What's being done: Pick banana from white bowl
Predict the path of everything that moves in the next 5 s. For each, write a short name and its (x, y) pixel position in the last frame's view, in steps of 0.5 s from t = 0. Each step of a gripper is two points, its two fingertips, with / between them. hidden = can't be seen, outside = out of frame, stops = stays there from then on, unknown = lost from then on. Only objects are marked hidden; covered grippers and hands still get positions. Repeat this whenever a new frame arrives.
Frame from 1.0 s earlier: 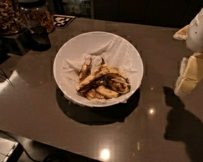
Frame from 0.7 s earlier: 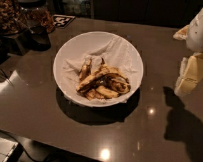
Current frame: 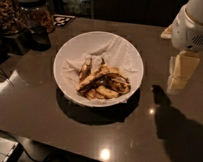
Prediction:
robot gripper: (172, 93)/(161, 37) (165, 92)/(151, 34) (155, 90)/(138, 31) (145, 89)/(122, 28) (133, 88)/(106, 29) (118, 85)/(90, 34) (110, 84)/(86, 44) (105, 83)/(88, 55) (104, 84)/(90, 63) (102, 86)/(94, 73) (101, 85)/(95, 74)

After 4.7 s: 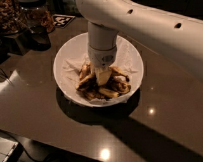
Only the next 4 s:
overripe spotted banana: (100, 76) (100, 76) (102, 75) (107, 74) (116, 73) (131, 75) (133, 74) (124, 71) (103, 69)
robot gripper: (101, 86)/(95, 74) (102, 85)/(95, 74) (103, 84)/(97, 72) (108, 83)/(101, 69) (117, 82)/(110, 66) (130, 86)/(123, 68) (132, 85)/(125, 66) (123, 81)/(116, 63) (104, 80)/(98, 62)

